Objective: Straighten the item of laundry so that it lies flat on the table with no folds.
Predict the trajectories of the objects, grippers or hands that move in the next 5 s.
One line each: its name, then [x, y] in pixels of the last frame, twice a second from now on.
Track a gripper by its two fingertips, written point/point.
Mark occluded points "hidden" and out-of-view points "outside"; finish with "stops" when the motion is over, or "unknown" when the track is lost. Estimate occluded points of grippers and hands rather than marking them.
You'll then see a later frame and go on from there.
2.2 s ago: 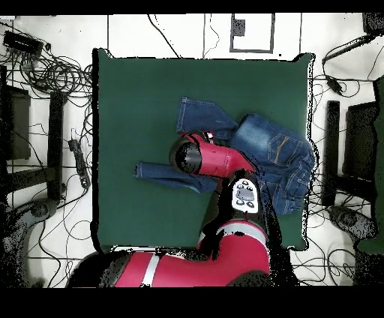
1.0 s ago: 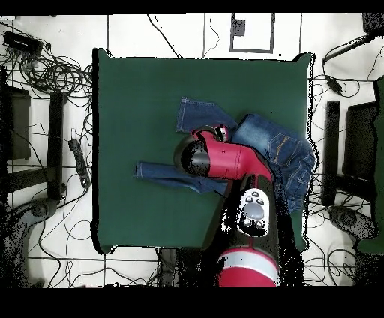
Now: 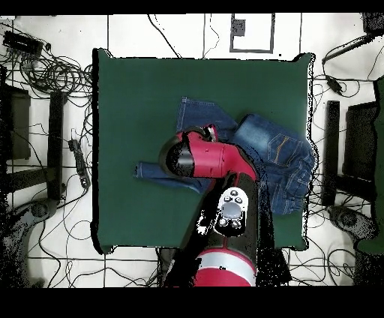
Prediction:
gripper: [208, 129]/[208, 129] [210, 124]/[210, 124] [209, 117]/[209, 117] [204, 108]/[204, 108] [190, 102]/[190, 102] [192, 112]/[192, 112] [196, 112]/[196, 112] [195, 113]/[195, 113] [189, 116]/[189, 116] [174, 129]/[174, 129] [166, 141]/[166, 141]

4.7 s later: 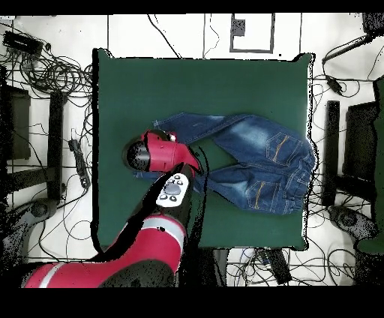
gripper: [171, 135]/[171, 135] [164, 145]/[164, 145] [161, 149]/[161, 149] [169, 150]/[169, 150] [188, 153]/[188, 153] [204, 152]/[204, 152] [209, 149]/[209, 149] [208, 150]/[208, 150] [207, 150]/[207, 150] [201, 148]/[201, 148] [190, 143]/[190, 143]

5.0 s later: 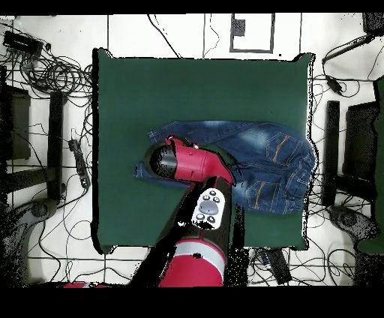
gripper: [190, 143]/[190, 143] [188, 143]/[188, 143] [196, 144]/[196, 144] [192, 144]/[202, 148] [192, 144]/[202, 148] [197, 142]/[207, 147] [198, 140]/[208, 144] [197, 140]/[207, 144] [199, 141]/[200, 141] stops

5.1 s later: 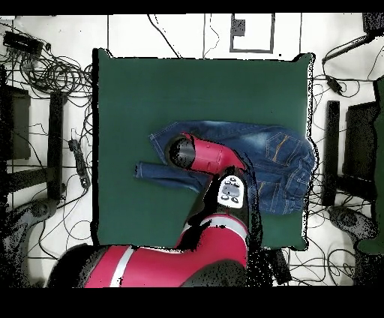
blue denim jeans: [239, 166] [238, 170] [238, 172] [238, 172] [238, 172] [239, 172] [239, 174] [239, 174] [239, 174] [239, 173] [237, 170]
gripper: [198, 143]/[198, 143] [193, 157]/[193, 157] [191, 159]/[191, 159] [191, 156]/[191, 156] [193, 155]/[193, 155] [192, 157]/[192, 157] [192, 157]/[192, 157] [193, 152]/[193, 152] [195, 154]/[195, 154] [192, 147]/[192, 147] [191, 137]/[191, 137]

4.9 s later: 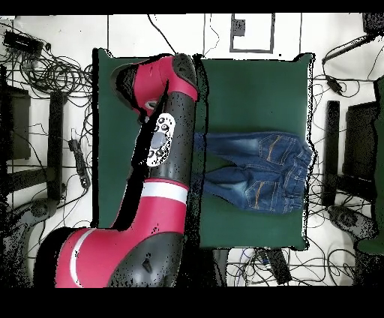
blue denim jeans: [238, 170] [236, 167] [233, 161] [232, 158] [231, 157] [231, 157] [231, 155] stops
gripper: [192, 140]/[192, 140] [189, 130]/[189, 130] [183, 114]/[183, 114] [176, 108]/[176, 108] [175, 107]/[175, 107] [175, 107]/[175, 107] [174, 107]/[174, 107] [166, 107]/[176, 103] [156, 102]/[167, 98] [165, 91]/[176, 88] [189, 85]/[201, 83]

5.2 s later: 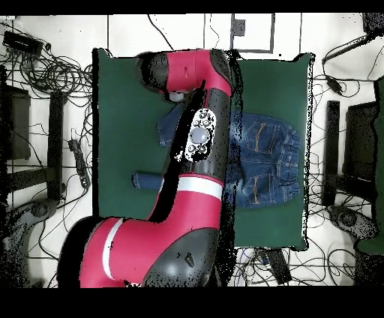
gripper: [194, 90]/[206, 89] [198, 112]/[210, 113] [195, 126]/[207, 128] [190, 123]/[201, 129] [191, 123]/[200, 131] [201, 127]/[209, 135] [206, 134]/[213, 143] [196, 142]/[203, 150] [195, 143]/[202, 152] [195, 142]/[202, 151] [196, 139]/[203, 148]

